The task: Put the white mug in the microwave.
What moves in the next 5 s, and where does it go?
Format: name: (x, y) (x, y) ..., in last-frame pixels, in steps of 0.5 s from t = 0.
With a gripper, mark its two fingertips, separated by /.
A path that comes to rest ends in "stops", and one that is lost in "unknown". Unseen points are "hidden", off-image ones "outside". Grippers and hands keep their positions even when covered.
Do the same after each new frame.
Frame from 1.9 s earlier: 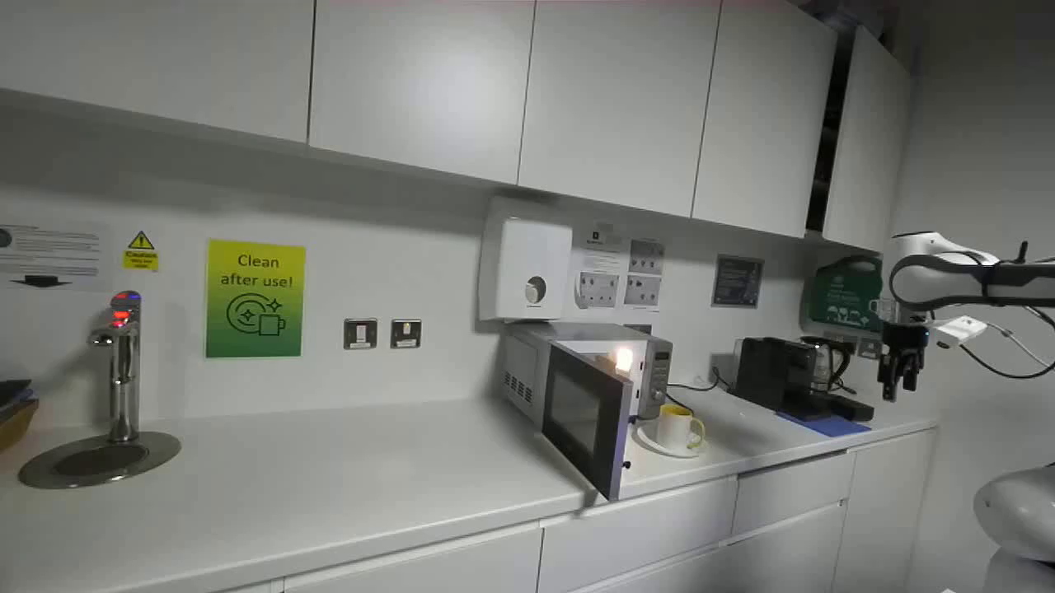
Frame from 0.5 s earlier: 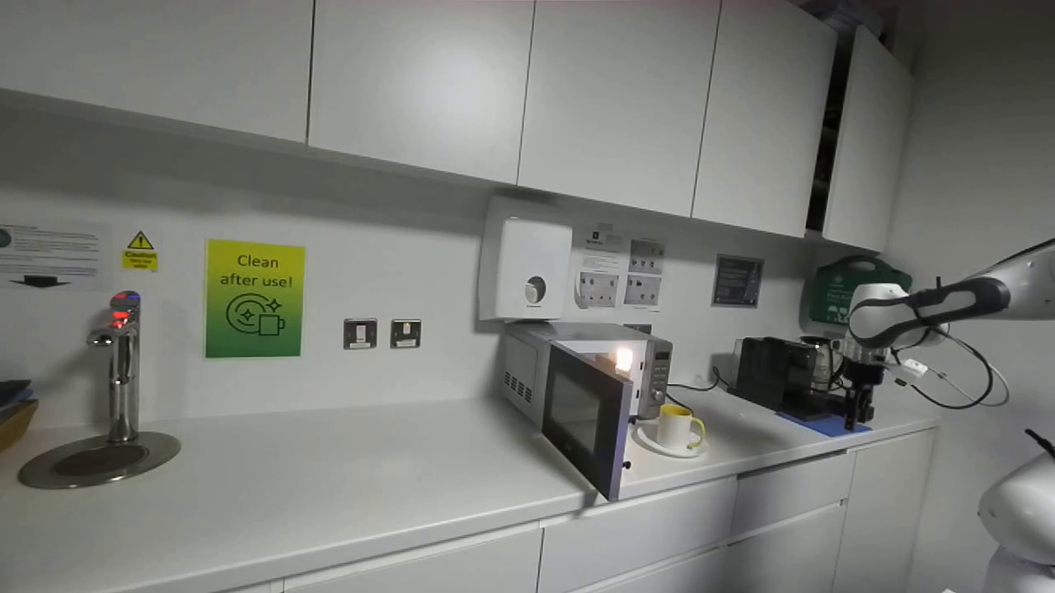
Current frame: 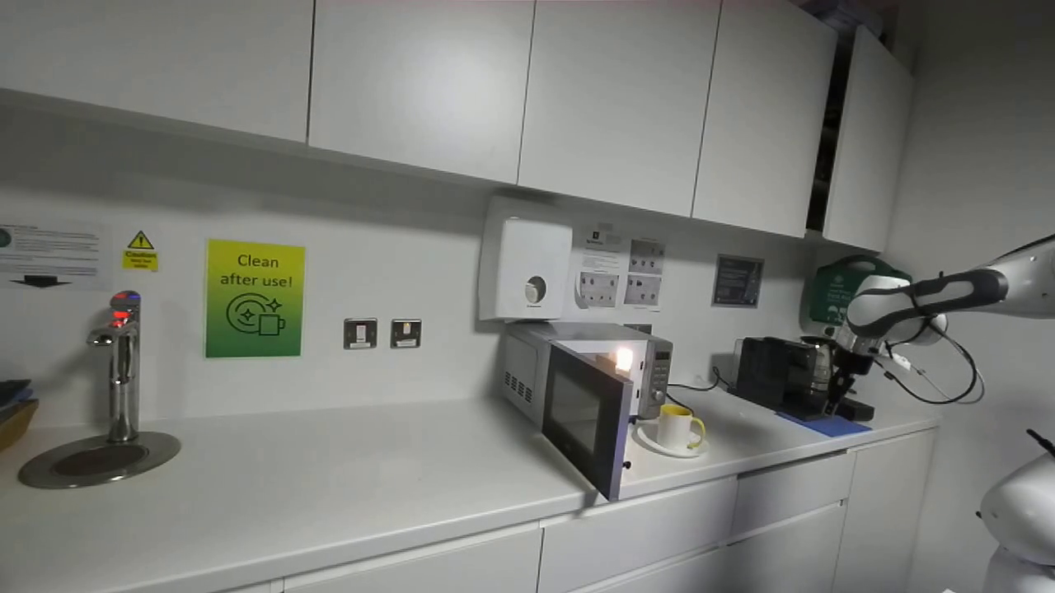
gripper: (833, 406)/(827, 415) (834, 402)/(828, 411) (811, 407)/(806, 417) (781, 418)/(775, 426) (762, 422)/(758, 429) (742, 428)/(741, 438) (721, 430)/(721, 442) (709, 424)/(709, 437) (707, 422)/(704, 435) (700, 425)/(697, 437) (700, 418)/(696, 430)

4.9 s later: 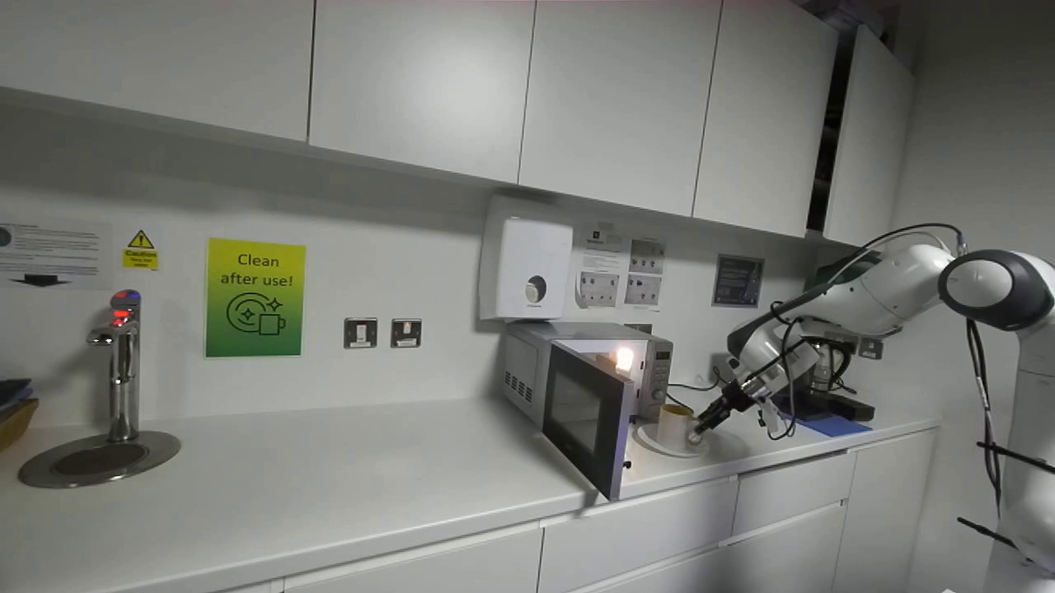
white mug with yellow handle: (678, 427) (678, 427) (678, 427) (678, 427) (672, 422) (666, 409) (659, 398) (653, 389) (652, 391) (649, 397) (639, 395)
gripper: (700, 420)/(697, 432) (697, 419)/(694, 426) (695, 422)/(694, 424) (695, 422)/(694, 424) (690, 419)/(689, 421) (684, 405)/(684, 407) (675, 387)/(674, 389) (673, 384)/(672, 386) (673, 384)/(672, 386) (671, 394)/(669, 397) (662, 391)/(661, 393)

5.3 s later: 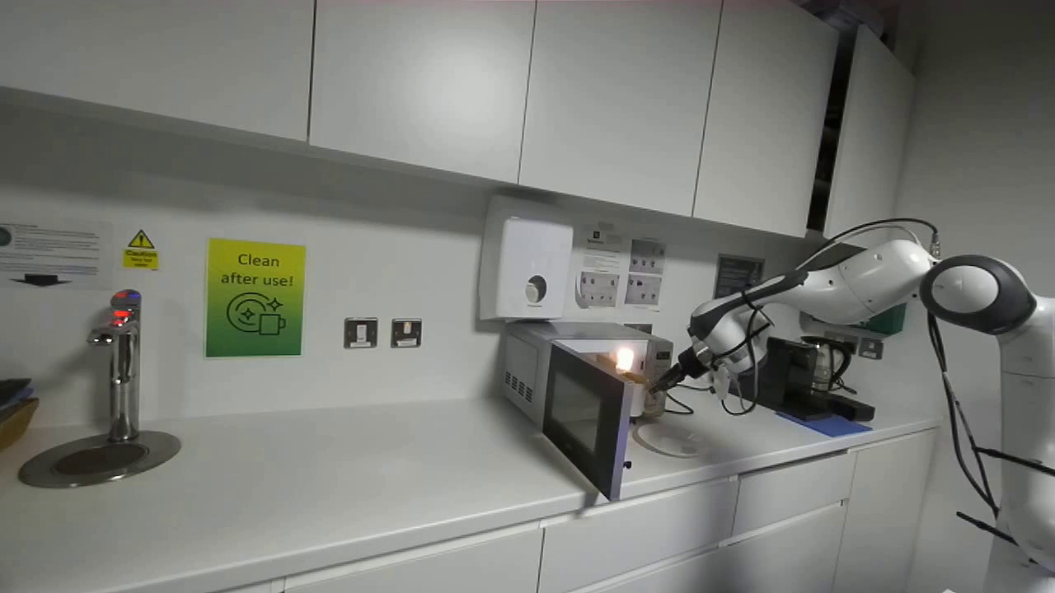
white mug with yellow handle: (633, 394) (624, 387) (620, 385) (614, 386) (608, 387) hidden hidden hidden hidden hidden hidden
gripper: (651, 391)/(650, 393) (642, 379)/(640, 382) (637, 381)/(635, 383) (632, 382)/(629, 383) (625, 387)/(623, 388) (620, 385)/(617, 386) (614, 383)/(612, 384) (611, 381)/(608, 383) (604, 383)/(601, 384) stops

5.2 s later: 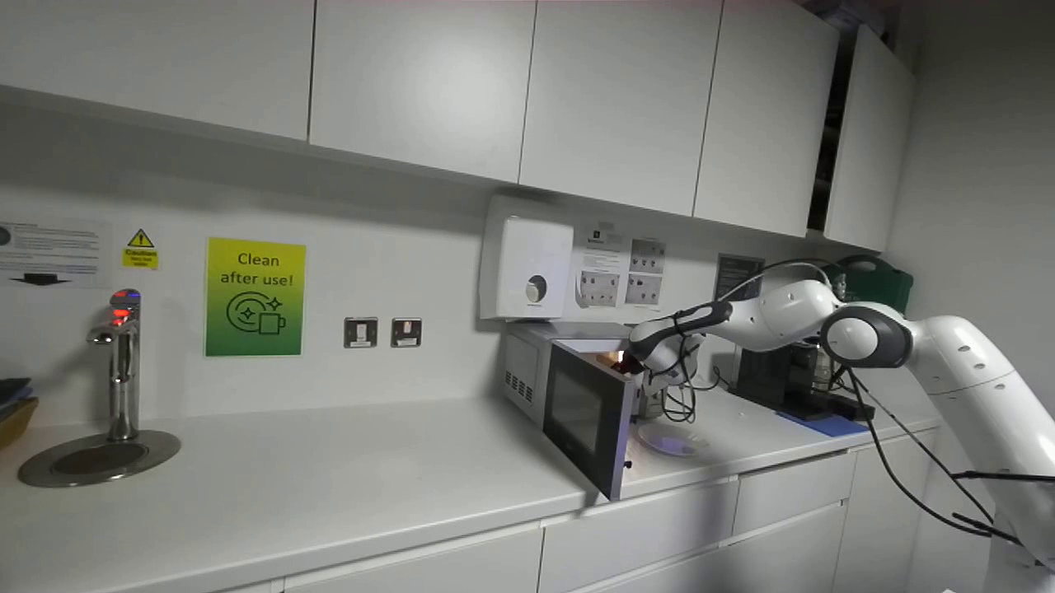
gripper: (600, 380)/(597, 382) (594, 380)/(591, 381) (593, 379)/(589, 380) (598, 373)/(586, 378) (594, 375)/(586, 378) (596, 380)/(585, 385) (601, 383)/(591, 389) (617, 386)/(608, 393) (631, 386)/(622, 396) (651, 381)/(643, 395) (669, 373)/(663, 384)

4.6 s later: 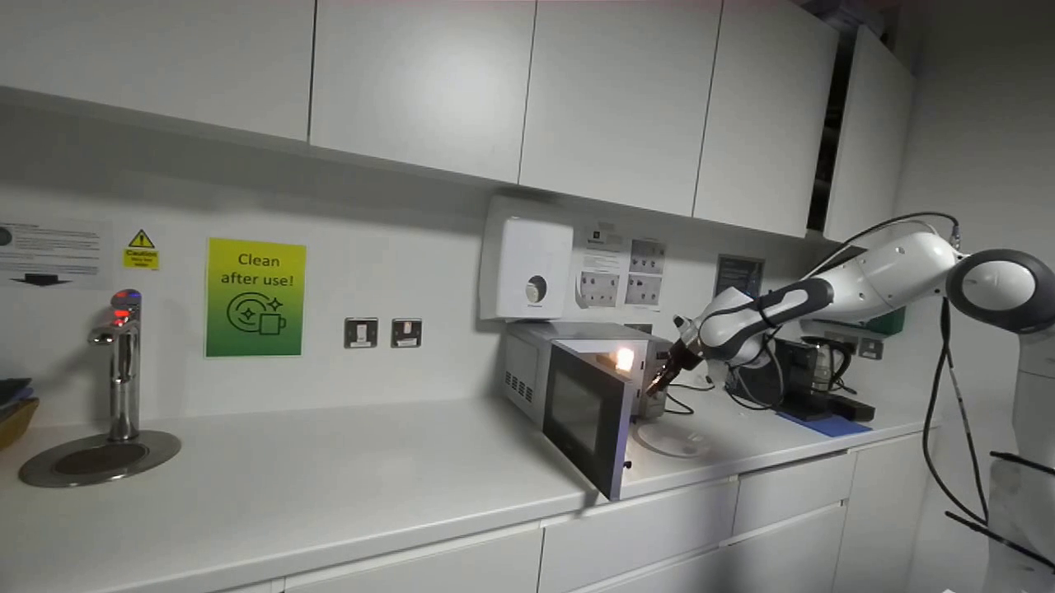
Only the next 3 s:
gripper: (655, 381)/(648, 395) (673, 370)/(667, 381) (693, 363)/(684, 368) (709, 376)/(694, 376) (725, 387)/(707, 387) (737, 394)/(718, 394) (737, 393)/(718, 394)

